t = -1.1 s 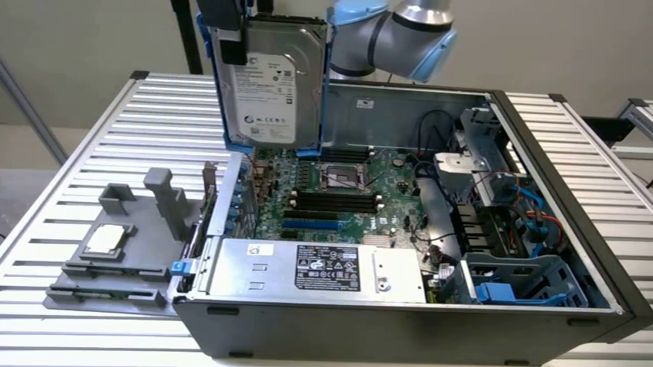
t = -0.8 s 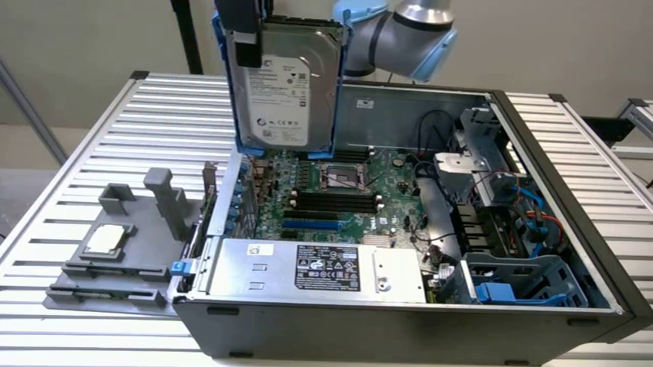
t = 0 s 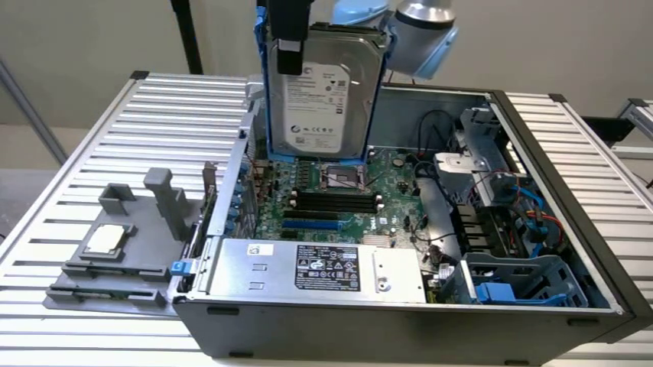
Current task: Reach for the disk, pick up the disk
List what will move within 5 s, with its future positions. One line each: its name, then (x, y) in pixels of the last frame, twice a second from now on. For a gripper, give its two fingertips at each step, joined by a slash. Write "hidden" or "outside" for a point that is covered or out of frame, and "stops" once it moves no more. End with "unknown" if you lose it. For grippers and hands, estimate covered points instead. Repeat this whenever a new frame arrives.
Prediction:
hard disk in blue caddy: (323, 95) (348, 100) (374, 106) (390, 116) (405, 125) (420, 133) (442, 142) (465, 150) (491, 157) (515, 166) (543, 175)
gripper: (294, 57)/(293, 70) (318, 61)/(318, 75) (342, 67)/(343, 81) (359, 75)/(361, 90) (369, 84)/(371, 100) (385, 94)/(388, 111) (406, 103)/(410, 120) (431, 110)/(437, 128) (458, 118)/(466, 137) (486, 126)/(496, 145) (517, 134)/(528, 154)

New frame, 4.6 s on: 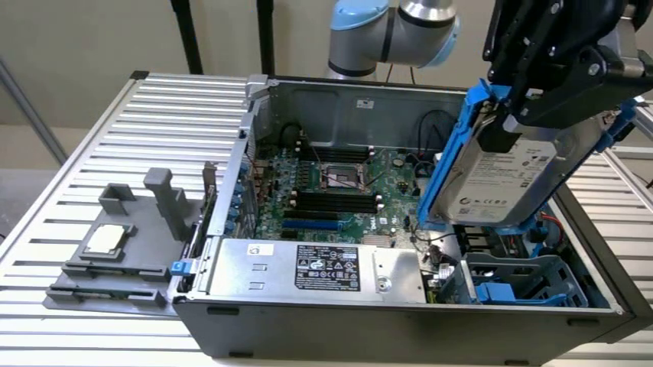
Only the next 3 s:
hard disk in blue caddy: (520, 167) (549, 177) (569, 185) (585, 192) (582, 197) (579, 202) (576, 206)
gripper: (493, 128)/(502, 147) (523, 135)/(534, 156) (552, 143)/(566, 164) (571, 150)/(585, 171) (565, 158)/(579, 180) (562, 165)/(576, 187) (562, 166)/(576, 187)

